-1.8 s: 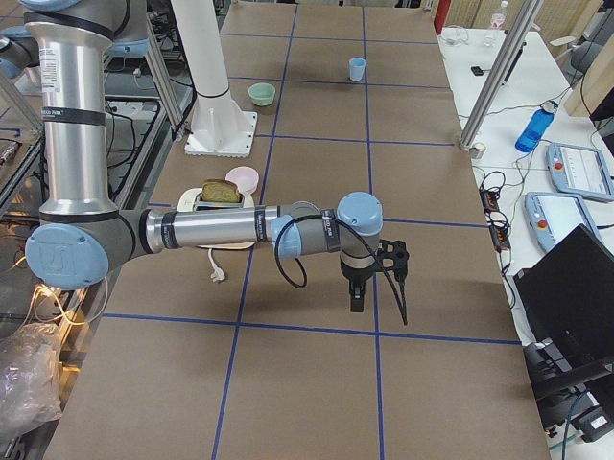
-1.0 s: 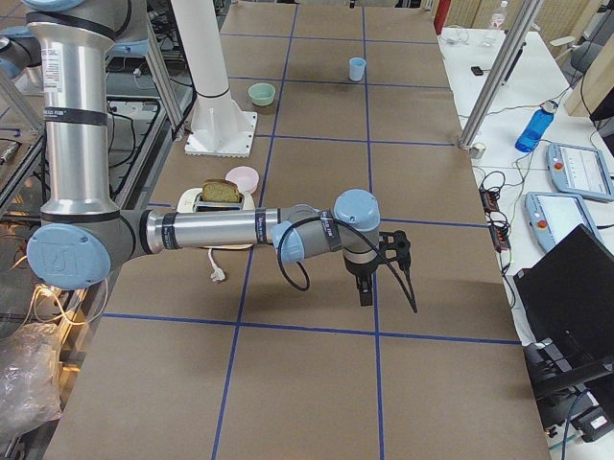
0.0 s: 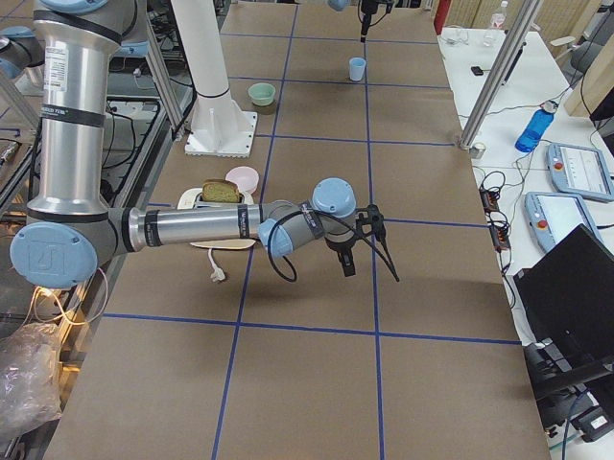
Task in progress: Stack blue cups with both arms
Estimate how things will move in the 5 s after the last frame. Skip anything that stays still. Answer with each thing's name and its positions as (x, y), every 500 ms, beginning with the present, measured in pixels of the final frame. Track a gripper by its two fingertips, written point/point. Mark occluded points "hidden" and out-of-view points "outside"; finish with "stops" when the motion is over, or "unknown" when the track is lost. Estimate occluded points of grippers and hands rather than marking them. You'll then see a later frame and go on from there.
light blue cup: (357, 69) (357, 69) (357, 69) (357, 72) (356, 78) (354, 85) (344, 98) (339, 106) (334, 114) (328, 121) (330, 124)
left gripper: (350, 276)/(348, 270) (340, 265)/(337, 260) (329, 254)/(326, 249) (323, 247)/(320, 243) (323, 246)/(319, 241) (324, 244)/(320, 239) (333, 239)/(329, 235) (329, 238)/(325, 232) (325, 236)/(321, 230) (322, 234)/(318, 227) (326, 225)/(322, 218)
right gripper: (363, 42)/(363, 39) (360, 51)/(360, 48) (358, 60)/(358, 57) (357, 67)/(357, 64) (356, 73)/(356, 69) (354, 79)/(354, 75) (344, 92)/(344, 89) (339, 100)/(339, 96) (334, 107)/(334, 103) (328, 115)/(329, 111) (330, 117)/(331, 113)

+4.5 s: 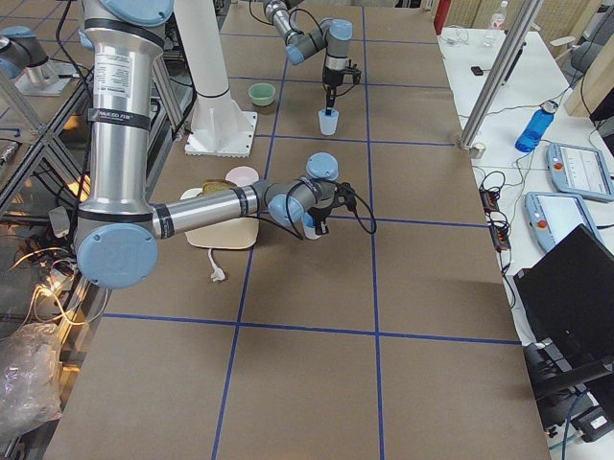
light blue cup: (313, 225) (317, 216) (322, 207) (327, 195) (334, 173) (342, 150) (339, 125) (338, 118) stops
left gripper: (321, 234)/(318, 227) (326, 224)/(322, 218) (330, 214)/(326, 208) (335, 202)/(331, 196) (342, 178)/(339, 172) (349, 154)/(347, 148) (346, 133)/(343, 126) (343, 126)/(341, 119) (341, 122)/(339, 116) stops
right gripper: (328, 115)/(329, 111) (330, 117)/(331, 114) (332, 120)/(332, 116) (334, 120)/(335, 116) (339, 111)/(340, 107) (345, 102)/(346, 99) (357, 71)/(358, 67) (360, 64)/(361, 60) stops

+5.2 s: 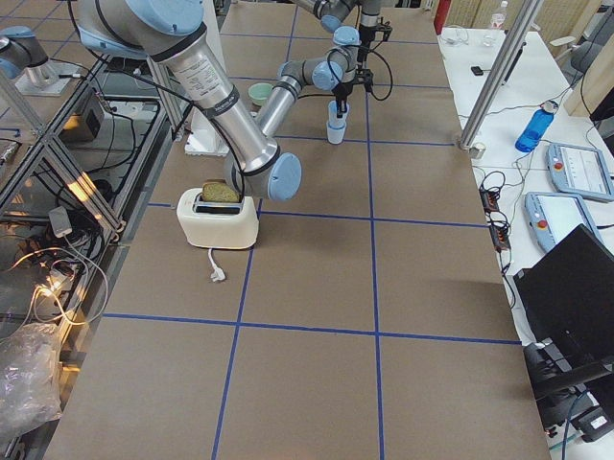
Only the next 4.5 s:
light blue cup: (338, 115) (337, 121) (336, 126) (336, 127) (336, 127) hidden hidden (336, 127) stops
left gripper: (341, 118)/(340, 112) (340, 119)/(339, 114) (340, 120)/(339, 116) (351, 125)/(351, 121) (367, 132)/(367, 127) (387, 164)/(388, 159) (398, 208)/(399, 202) (388, 250)/(390, 244) (370, 264)/(372, 258) (353, 278)/(355, 272)
right gripper: (362, 66)/(363, 62) (362, 66)/(363, 62) (362, 66)/(363, 62) (366, 56)/(367, 53) (372, 43)/(373, 40) (374, 25)/(375, 22) (375, 12)/(375, 10) outside outside outside

